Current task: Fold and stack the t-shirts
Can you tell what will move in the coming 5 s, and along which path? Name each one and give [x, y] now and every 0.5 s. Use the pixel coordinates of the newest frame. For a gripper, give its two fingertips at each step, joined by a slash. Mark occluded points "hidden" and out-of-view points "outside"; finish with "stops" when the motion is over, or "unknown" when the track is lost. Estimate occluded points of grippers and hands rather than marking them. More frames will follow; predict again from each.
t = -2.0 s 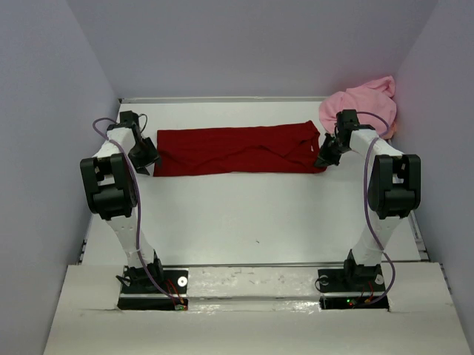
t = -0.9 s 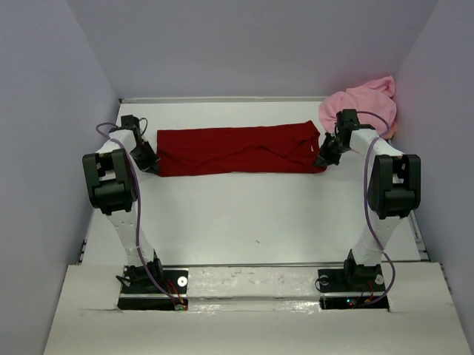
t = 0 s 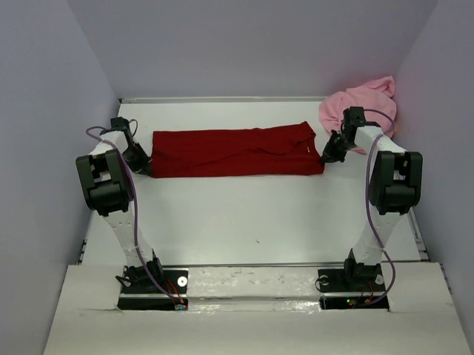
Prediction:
robot's left gripper: [151, 174]/[151, 174] [151, 174]/[151, 174] [145, 177]/[154, 171] [144, 164]/[152, 158] [185, 140]/[194, 135] [223, 159]/[231, 155] [232, 158]/[241, 156] [234, 171]/[242, 169] stops
robot's right gripper: [322, 162]/[322, 162] [323, 165]/[323, 165] [326, 150]/[334, 155] [317, 138]/[323, 143] [282, 149]/[288, 152] [276, 152]/[282, 155] [274, 156]/[281, 159] [275, 155]/[282, 159] [278, 158]/[281, 159] [279, 154]/[279, 154] [274, 145]/[274, 145]

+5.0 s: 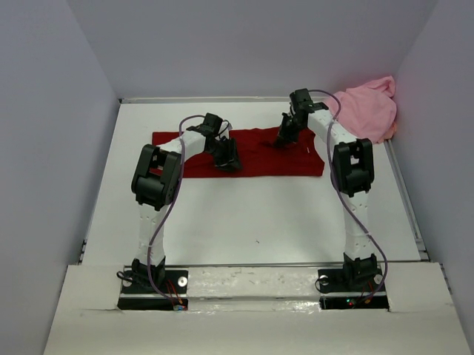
robot's left gripper: [234, 171]/[242, 169] [234, 172]/[242, 169] [234, 173]/[242, 170] [233, 174]/[241, 172] [232, 175]/[240, 173] [227, 179]/[236, 177] [231, 131]/[240, 129] [195, 163]/[205, 160] [185, 157]/[195, 154] [181, 158]/[191, 155] [175, 161]/[185, 158]
robot's right gripper: [274, 145]/[274, 145] [269, 137]/[269, 137] [266, 133]/[266, 133] [258, 128]/[271, 132] [262, 126]/[274, 128] [280, 113]/[293, 116] [289, 152]/[301, 158] [290, 163]/[301, 170] [295, 178]/[295, 178] stops

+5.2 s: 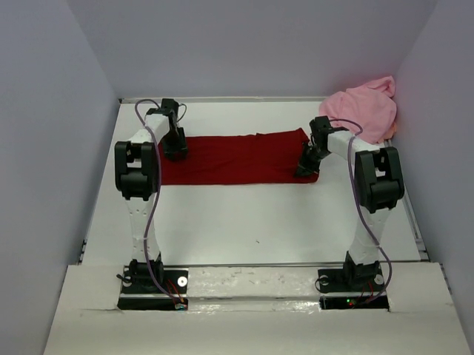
red t-shirt: [232, 159] [232, 156] [231, 155] [228, 158] [225, 173] [232, 178] stops
robot's left gripper: [173, 160]/[183, 158] [174, 160]/[184, 159] [179, 167]/[189, 166] [181, 176]/[192, 175] [187, 202]/[197, 200] [209, 209]/[220, 208] [217, 210]/[228, 210] [224, 168]/[236, 168] [179, 159]/[189, 155] [180, 187]/[190, 184] [183, 201]/[192, 197]
robot's right gripper: [296, 176]/[296, 176] [296, 163]/[296, 163] [294, 156]/[294, 156] [290, 145]/[290, 145] [287, 140]/[287, 140] [280, 134]/[280, 134] [269, 123]/[275, 128] [285, 98]/[293, 105] [297, 137]/[306, 146] [291, 169]/[301, 178] [280, 165]/[289, 174]

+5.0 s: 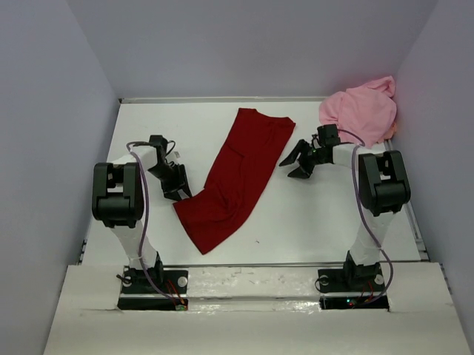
red t-shirt: [235, 179] [234, 180] [234, 180] [234, 180] [234, 180] [235, 179] [238, 176] [240, 174] stops
robot's left gripper: [183, 201]/[192, 197] [178, 203]/[187, 198] [177, 208]/[187, 202] [175, 213]/[184, 208] [173, 217]/[182, 212] [177, 216]/[177, 216] [195, 225]/[195, 225] [216, 224]/[216, 224] [222, 225]/[222, 225] [221, 234]/[221, 234] [219, 236]/[219, 236]
robot's right gripper: [280, 165]/[288, 174] [272, 153]/[279, 162] [270, 150]/[274, 155] [270, 150]/[274, 155] [270, 149]/[274, 155] [272, 151]/[272, 151] [268, 142]/[268, 142] [265, 138]/[266, 138] [261, 135]/[261, 136] stops

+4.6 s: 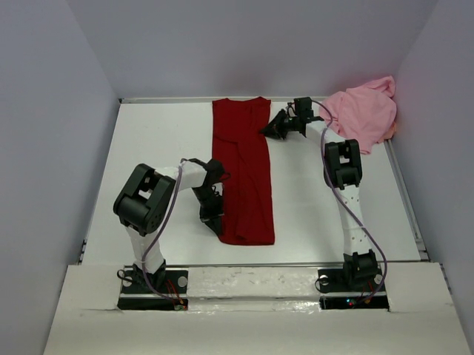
red t-shirt: [244, 172] [242, 172] [239, 174] [239, 175] [239, 175] [239, 175] [239, 175] [237, 176] stops
robot's left gripper: [221, 234]/[221, 234] [218, 237]/[218, 237] [215, 241]/[215, 241] [214, 242]/[214, 242] [217, 239]/[217, 239] [217, 239]/[217, 239] [216, 239]/[216, 239] [211, 241]/[211, 241] [211, 241]/[211, 241] [202, 247]/[216, 243] [200, 238]/[218, 233]
robot's right gripper: [259, 133]/[260, 134] [259, 133]/[260, 133] [259, 131]/[261, 135] [265, 126]/[273, 136] [287, 177]/[300, 189] [283, 229]/[298, 238] [266, 245]/[282, 253] [261, 241]/[267, 244] stops

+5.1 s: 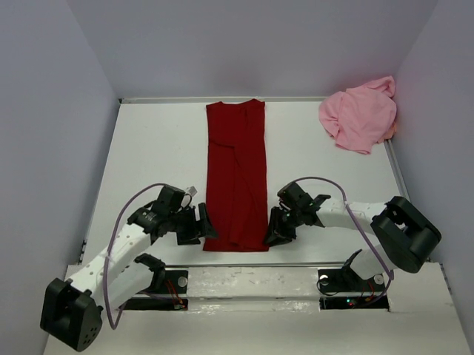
robot's left gripper: [201, 241]/[217, 236] [200, 247]/[214, 238] [196, 250]/[211, 236] [199, 237]/[210, 228] [201, 245]/[213, 234] [202, 247]/[213, 237] [202, 247]/[213, 238] [202, 247]/[212, 240] [204, 248]/[209, 244] [206, 247]/[206, 247] [206, 247]/[206, 247]

